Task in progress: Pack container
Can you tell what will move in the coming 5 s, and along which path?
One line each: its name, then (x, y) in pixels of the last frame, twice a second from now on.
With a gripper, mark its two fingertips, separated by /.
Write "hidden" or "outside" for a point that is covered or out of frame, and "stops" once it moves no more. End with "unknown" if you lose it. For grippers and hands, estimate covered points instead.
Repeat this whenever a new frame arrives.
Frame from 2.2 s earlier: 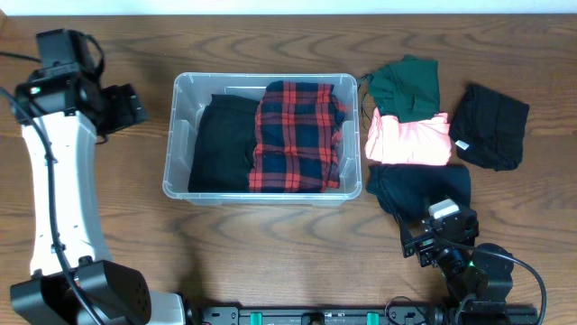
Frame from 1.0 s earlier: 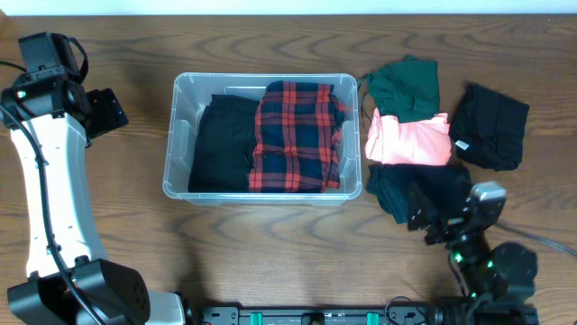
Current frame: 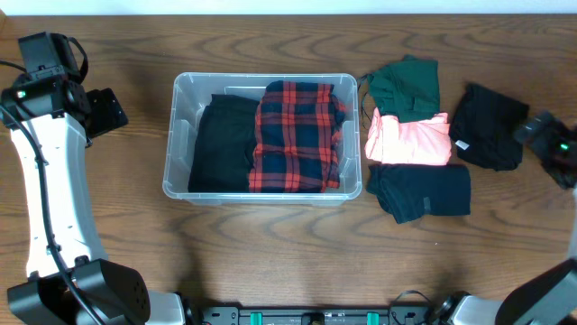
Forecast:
black folded garment with white tag: (490, 127) (490, 127) (489, 127) (488, 127) (488, 127) (485, 126) (475, 120) (463, 105) (434, 61) (316, 56) (220, 103)
robot's right gripper: (522, 125)/(550, 158) (533, 128)/(554, 158) (517, 137)/(537, 163) (509, 134)/(522, 153) (503, 142)/(507, 151) (499, 135)/(504, 152) (477, 130)/(485, 140) (480, 136)/(481, 138) (495, 68)/(496, 68) (317, 62)/(319, 61) (220, 128)/(222, 127)

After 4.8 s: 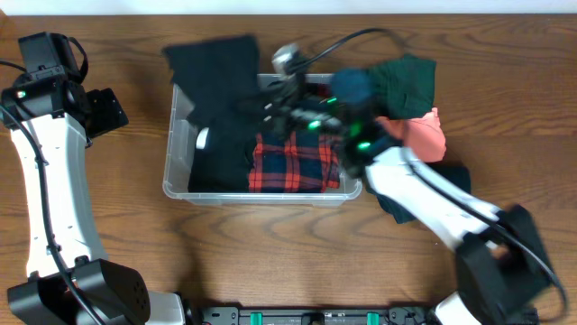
black folded garment with white tag: (219, 94) (223, 116) (226, 134) stops
green folded garment: (400, 87) (400, 87) (400, 87) (400, 87) (400, 87) (400, 87) (400, 87) (400, 87) (388, 60) (328, 70) (243, 118)
robot's right gripper: (236, 102)/(238, 101) (223, 134)/(225, 133) (235, 130)/(248, 128) (272, 117)/(293, 115) (415, 68)/(446, 76) (457, 85)/(479, 99) (427, 88)/(443, 103) (415, 95)/(421, 100) (432, 57)/(432, 57) (346, 52)/(346, 52) (247, 109)/(247, 109)

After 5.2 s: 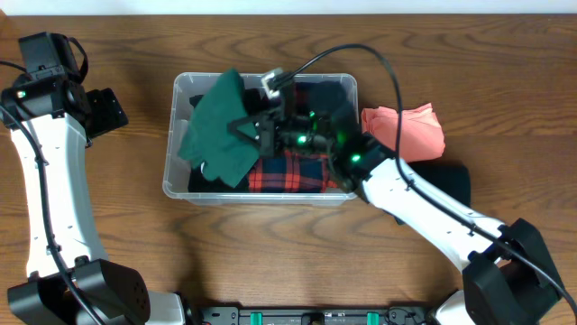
green folded garment: (220, 130) (232, 156) (236, 155) (235, 156) stops
robot's right gripper: (230, 125)/(230, 125) (253, 160)/(253, 160) (261, 164)/(281, 158) (278, 118)/(302, 108) (247, 146)/(253, 142) (249, 160)/(252, 157) (248, 154)/(251, 151) (243, 183)/(244, 181) (233, 170)/(234, 169) (236, 173)/(236, 173) (255, 134)/(275, 116)

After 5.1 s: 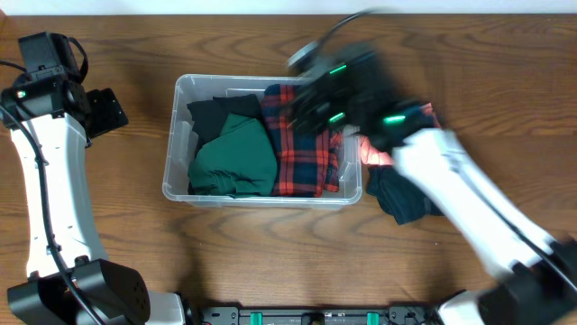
pink folded garment: (402, 135) (402, 135) (402, 135) (399, 135) (401, 120) (356, 81) (298, 96) (293, 112) stops
robot's right gripper: (273, 110)/(297, 93) (441, 82)/(472, 94) (433, 128)/(459, 138) (417, 136)/(429, 141) (418, 130)/(418, 130) (392, 68)/(392, 68) (298, 93)/(298, 93) (320, 118)/(320, 118) (324, 94)/(348, 90) (269, 106)/(276, 103) (263, 125)/(274, 119)

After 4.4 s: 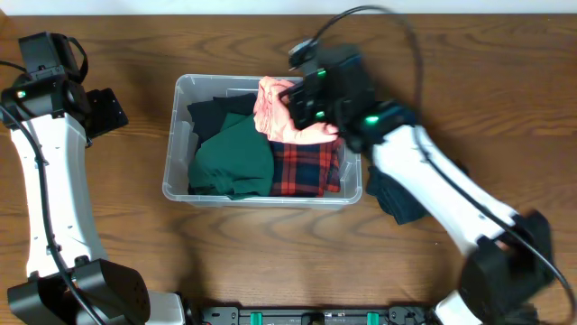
dark navy folded garment: (418, 191) (418, 191) (418, 191) (418, 191) (416, 190) (413, 189) (409, 188) (381, 141) (353, 95) (332, 124) (311, 153)
robot's right gripper: (278, 96)/(286, 93) (265, 125)/(272, 122) (323, 77)/(357, 65) (430, 118)/(467, 129) (464, 155)/(493, 178) (444, 173)/(466, 191) (436, 178)/(438, 179) (437, 125)/(439, 125) (389, 83)/(390, 83) (307, 130)/(309, 131) (330, 159)/(333, 159)

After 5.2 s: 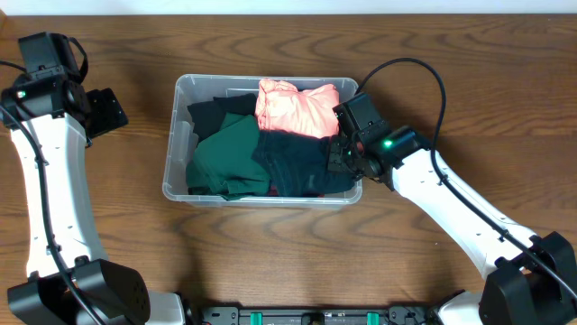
robot's right gripper: (335, 158)/(340, 159) (326, 118)/(347, 117) (285, 138)/(293, 136) (276, 159)/(294, 151) (326, 102)/(374, 74) (395, 97)/(455, 84) (443, 122)/(500, 127) (428, 186)/(478, 191) (432, 194)/(479, 201) (427, 196)/(474, 203) (427, 196)/(474, 203)

